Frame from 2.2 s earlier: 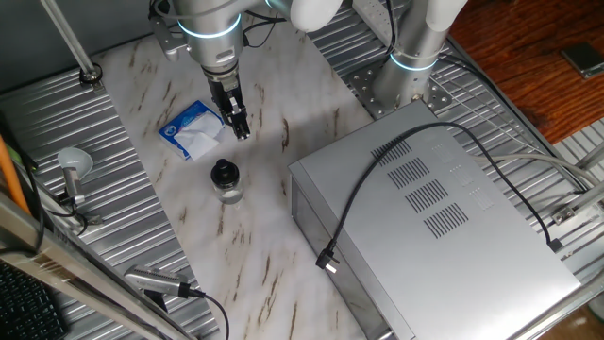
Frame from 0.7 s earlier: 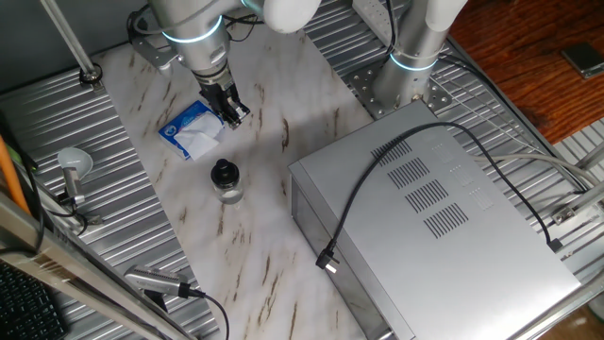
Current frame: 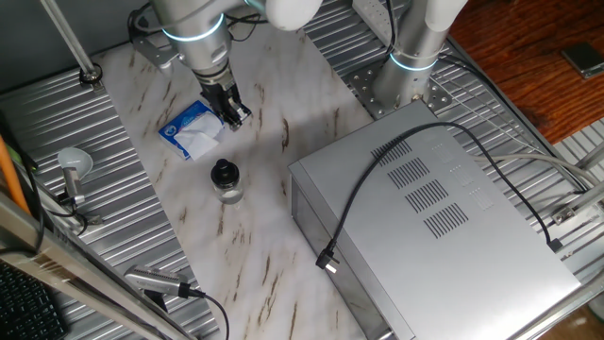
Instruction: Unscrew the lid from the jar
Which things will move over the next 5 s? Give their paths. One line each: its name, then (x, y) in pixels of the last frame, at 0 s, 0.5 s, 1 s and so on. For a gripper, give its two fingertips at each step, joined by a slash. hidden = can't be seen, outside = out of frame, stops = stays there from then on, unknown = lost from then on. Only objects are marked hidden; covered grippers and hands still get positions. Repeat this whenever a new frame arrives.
black two-finger gripper: (248, 118)/(236, 128) (244, 132)/(237, 141) (239, 149)/(234, 149) (232, 158)/(228, 156) (231, 162)/(228, 160) (233, 164)/(229, 161) (233, 169)/(229, 164) (232, 173)/(228, 167) (228, 175)/(226, 167) stops

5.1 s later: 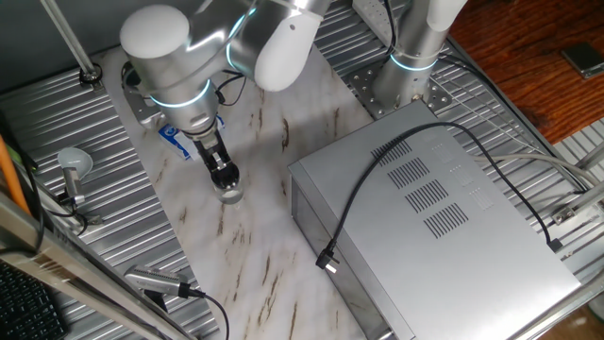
black two-finger gripper: (226, 177)/(224, 167) (226, 178)/(224, 168) (226, 179)/(224, 169) (226, 179)/(224, 169) (227, 179)/(223, 169) (228, 179)/(222, 168) (231, 180)/(220, 169) (234, 180)/(219, 170) (236, 179)/(217, 172) stops

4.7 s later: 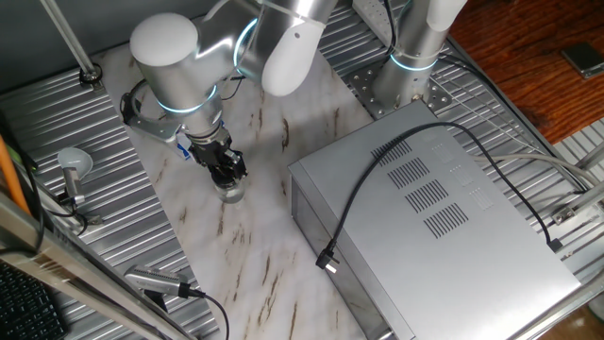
black two-finger gripper: (238, 177)/(215, 174) (238, 175)/(214, 176) (238, 174)/(214, 176) (238, 172)/(214, 177) (238, 171)/(213, 178) (237, 169)/(214, 179) (236, 167)/(214, 180) (235, 166)/(215, 181) (235, 165)/(214, 182) (238, 164)/(210, 182) (243, 163)/(206, 180)

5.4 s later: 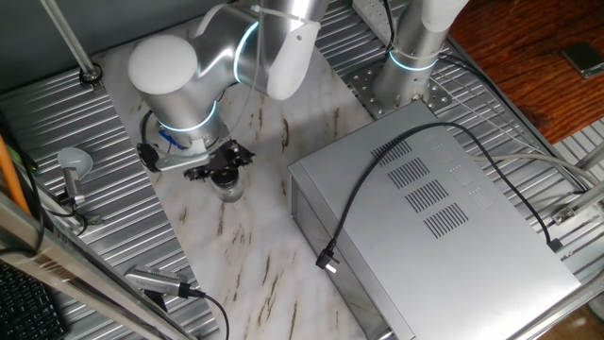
black two-finger gripper: (246, 161)/(202, 179) (248, 163)/(202, 177) (246, 173)/(206, 173) (246, 174)/(206, 172) (245, 174)/(207, 172) (245, 174)/(207, 172) (246, 172)/(208, 169) (245, 173)/(212, 166) (243, 175)/(214, 165) (240, 178)/(217, 166) (239, 179)/(217, 167)

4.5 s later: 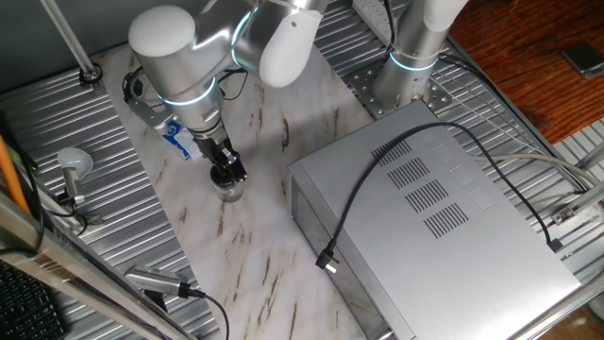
black two-finger gripper: (240, 178)/(217, 166) (239, 179)/(217, 167) (238, 180)/(217, 169) (236, 180)/(219, 170) (237, 178)/(218, 170) (239, 176)/(216, 171) (240, 173)/(214, 171) (240, 171)/(214, 172) (240, 170)/(214, 172) (242, 168)/(213, 172) (245, 167)/(210, 173)

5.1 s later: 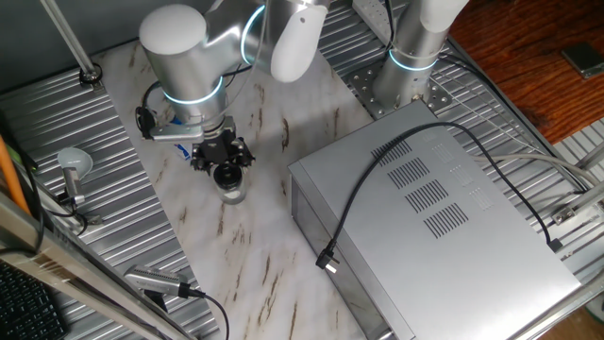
black two-finger gripper: (246, 167)/(209, 174) (248, 168)/(207, 172) (248, 171)/(208, 171) (247, 175)/(211, 170) (242, 181)/(214, 169) (239, 184)/(216, 168) (236, 186)/(219, 168) (231, 186)/(223, 167) stops

